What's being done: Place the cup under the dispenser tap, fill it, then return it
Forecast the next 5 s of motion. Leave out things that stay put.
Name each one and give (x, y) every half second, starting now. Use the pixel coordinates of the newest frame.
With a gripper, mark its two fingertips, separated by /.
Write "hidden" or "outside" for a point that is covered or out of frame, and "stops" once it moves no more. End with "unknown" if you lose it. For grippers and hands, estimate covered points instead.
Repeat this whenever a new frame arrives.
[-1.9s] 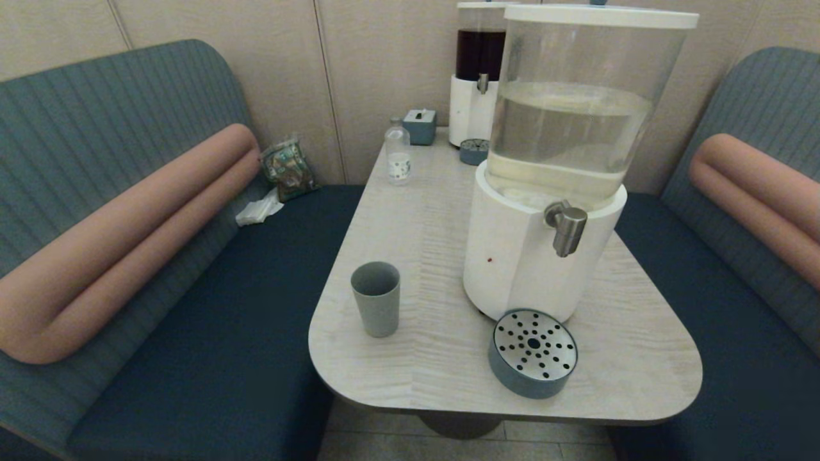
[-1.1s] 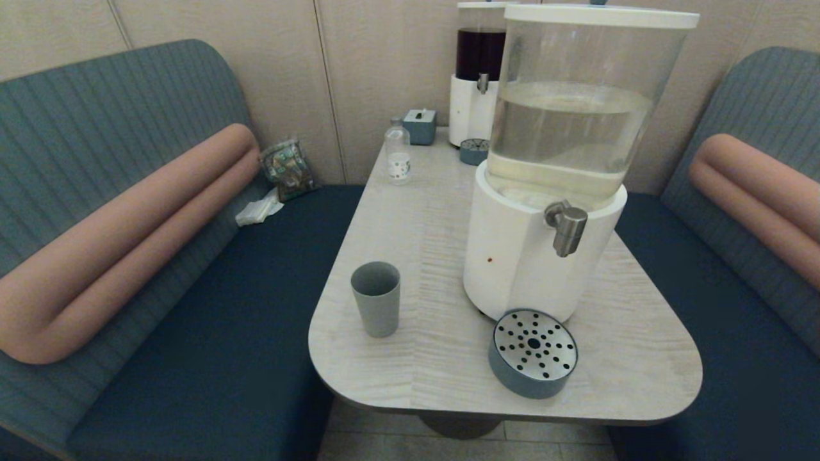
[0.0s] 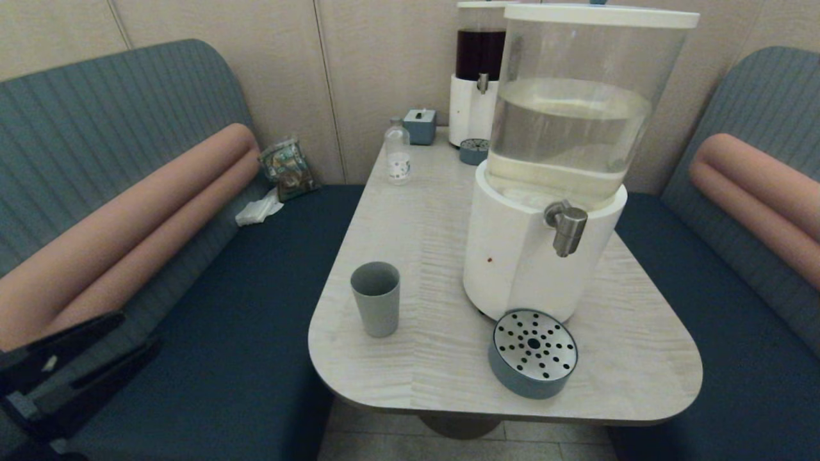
grey cup: (377, 300) (377, 300) (377, 300) (377, 300) (377, 300) (377, 299) (379, 298) (382, 298) (439, 294) (501, 290) (530, 300)
robot's left gripper: (119, 314)/(150, 335) (209, 362)/(245, 417) (276, 264)/(308, 308) (310, 265)/(332, 304) (335, 271)/(353, 312) (356, 269)/(375, 308) (378, 269)/(400, 309) (388, 273)/(403, 297) (443, 258)/(465, 287) (503, 256)/(532, 287) (536, 264)/(565, 295)

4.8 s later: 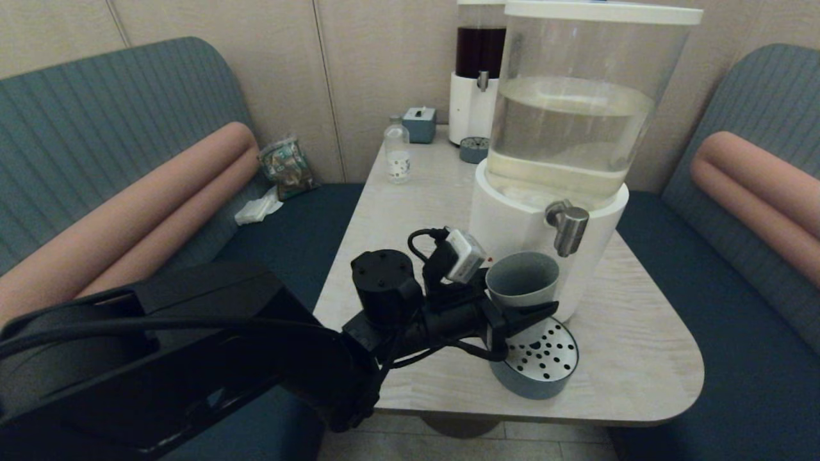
grey cup: (521, 298) (542, 303) (539, 309) (544, 309) stops
robot's left gripper: (521, 265)/(550, 296) (539, 273)/(567, 303) (537, 281)/(564, 311) (532, 276)/(571, 318) (521, 281)/(564, 329) (480, 303)/(517, 353) (275, 182)/(276, 183) outside outside outside outside

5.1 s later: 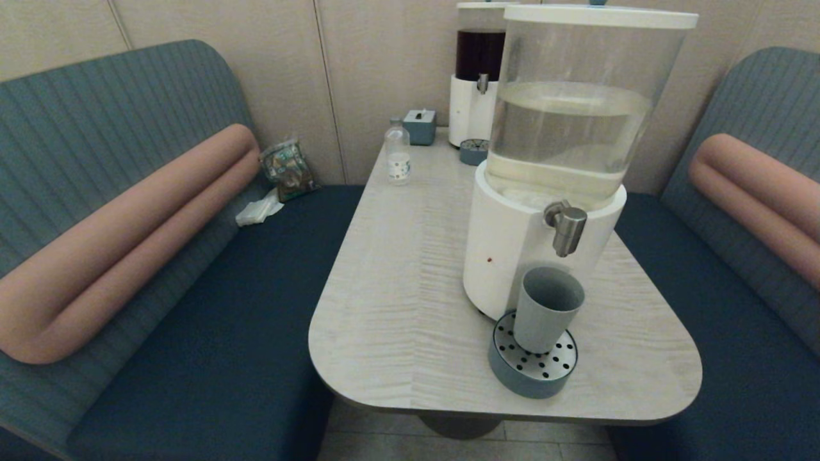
robot's right gripper: outside outside (717, 210)/(719, 209) (602, 208)/(603, 207) (582, 206)/(584, 205) (570, 207)/(571, 206) (553, 199)/(555, 198) (569, 152)/(570, 151) (740, 118)/(741, 117) outside outside

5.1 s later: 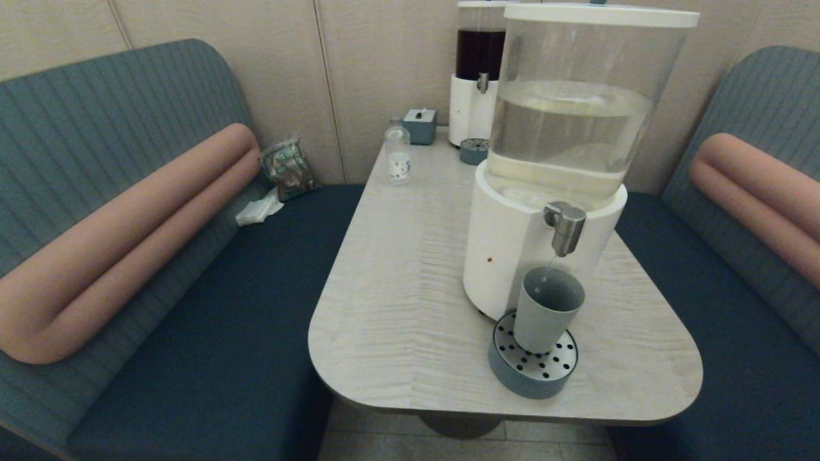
robot's left gripper: outside outside outside outside outside (270, 158)/(271, 158) (422, 189)/(422, 190) (492, 173)/(493, 174) (518, 184)/(519, 184) (532, 201)/(533, 202) (536, 198)/(537, 199)

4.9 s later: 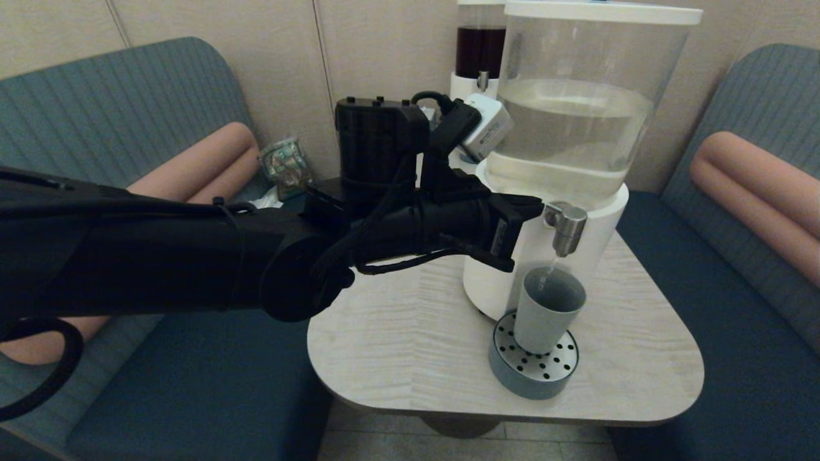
robot's left gripper: (535, 199)/(536, 200) (543, 197)/(544, 198) (549, 198)/(551, 199) (544, 192)/(545, 192) (540, 197)/(541, 198) (540, 199)/(541, 200) (543, 204)/(545, 205) (549, 204)/(550, 204) (557, 200)/(559, 201) (560, 207)/(561, 208) (568, 211)/(569, 212)

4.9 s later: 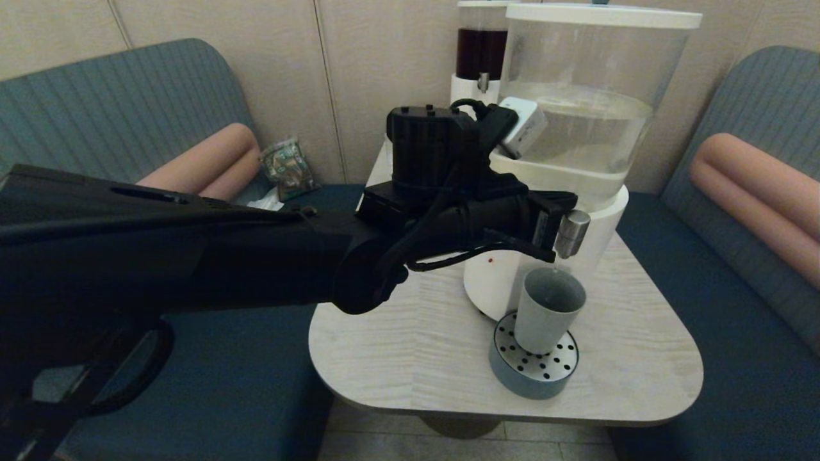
robot's left gripper: (565, 211)/(566, 212) (583, 217)/(584, 217) (590, 221)/(591, 221) (610, 218)/(611, 219) (615, 218)/(617, 218) (611, 200)/(612, 201) (607, 155)/(609, 156) (497, 24)/(500, 23) outside stops

